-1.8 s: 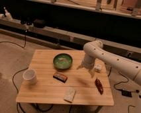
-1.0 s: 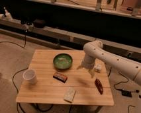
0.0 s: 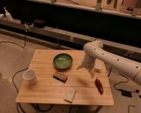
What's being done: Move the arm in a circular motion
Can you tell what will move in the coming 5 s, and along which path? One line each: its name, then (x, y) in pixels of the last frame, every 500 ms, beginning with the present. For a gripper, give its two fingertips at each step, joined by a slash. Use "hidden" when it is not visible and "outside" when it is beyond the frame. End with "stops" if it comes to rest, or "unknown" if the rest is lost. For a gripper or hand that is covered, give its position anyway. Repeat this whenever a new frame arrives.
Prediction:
robot's right gripper: (92, 78)/(79, 71) (93, 76)/(80, 68) (94, 68)/(81, 60) (96, 62)/(84, 53) (92, 59)/(80, 50) (81, 60)/(69, 54) (72, 65)/(58, 61) (78, 75)/(65, 67) (89, 79)/(76, 69) (103, 78)/(91, 65) (104, 67)/(93, 56)

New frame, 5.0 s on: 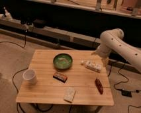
robot's right gripper: (104, 67)/(93, 56) (95, 59)/(84, 51) (81, 59)/(69, 53) (73, 65)/(60, 60) (77, 73)/(62, 68) (83, 83)/(67, 77) (102, 82)/(89, 70) (106, 74)/(94, 63) (100, 61)/(88, 53) (89, 57)/(77, 51) (76, 61)/(63, 57)

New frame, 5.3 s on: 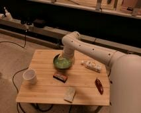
robot's right gripper: (74, 65)/(60, 61) (76, 76)/(61, 71) (87, 79)/(72, 71) (99, 76)/(86, 66) (103, 68)/(91, 57) (97, 62)/(86, 53) (85, 59)/(73, 53) (76, 64)/(63, 58) (74, 71)/(60, 67) (78, 78)/(62, 76) (89, 81)/(73, 76)

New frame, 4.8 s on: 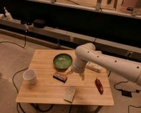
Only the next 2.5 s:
robot's right gripper: (83, 81)/(68, 76) (96, 80)/(80, 72) (107, 75)/(93, 66) (111, 66)/(98, 57) (104, 60)/(92, 52) (90, 58)/(78, 52)

